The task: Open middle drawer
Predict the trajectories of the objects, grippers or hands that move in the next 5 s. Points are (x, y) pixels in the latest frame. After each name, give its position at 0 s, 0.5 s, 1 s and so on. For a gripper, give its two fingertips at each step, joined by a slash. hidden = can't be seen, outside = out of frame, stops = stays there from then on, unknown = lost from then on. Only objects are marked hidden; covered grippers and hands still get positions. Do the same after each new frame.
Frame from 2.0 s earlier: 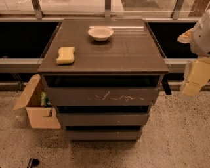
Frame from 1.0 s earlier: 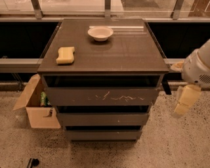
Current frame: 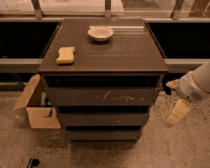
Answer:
robot gripper: (166, 85)/(167, 126) (154, 93)/(157, 135) (140, 103)/(146, 144) (134, 110)/(139, 147) (131, 112)/(137, 148) (128, 112)/(135, 148) (125, 113)/(133, 147) (126, 110)/(131, 143) (125, 107)/(129, 139) (124, 111)/(126, 133) (124, 115)/(123, 128)

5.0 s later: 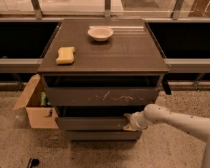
dark gray drawer: (103, 119) (103, 120) (103, 122) (103, 122) (103, 122) (103, 122) (103, 122) (103, 122) (103, 126) (103, 129) (103, 130)
robot gripper: (124, 115)/(123, 128) (124, 118)/(124, 128) (124, 121)/(124, 128) (124, 117)/(125, 134) (124, 113)/(126, 140) (124, 112)/(127, 145) (123, 115)/(128, 149) (122, 120)/(124, 143) (123, 128)/(124, 143) (123, 135)/(125, 144) (123, 136)/(125, 146)

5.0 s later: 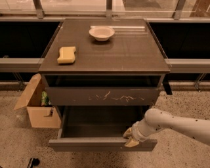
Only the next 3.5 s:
dark gray drawer: (103, 130) (103, 130) (103, 130) (103, 130) (103, 131) (103, 135) (103, 139) (103, 139)
robot gripper: (123, 136)/(125, 146) (123, 136)/(125, 147) (122, 133)/(125, 150) (124, 131)/(131, 163) (124, 138)/(126, 162) (124, 147)/(126, 158) (126, 156)/(127, 164) (127, 142)/(136, 167)

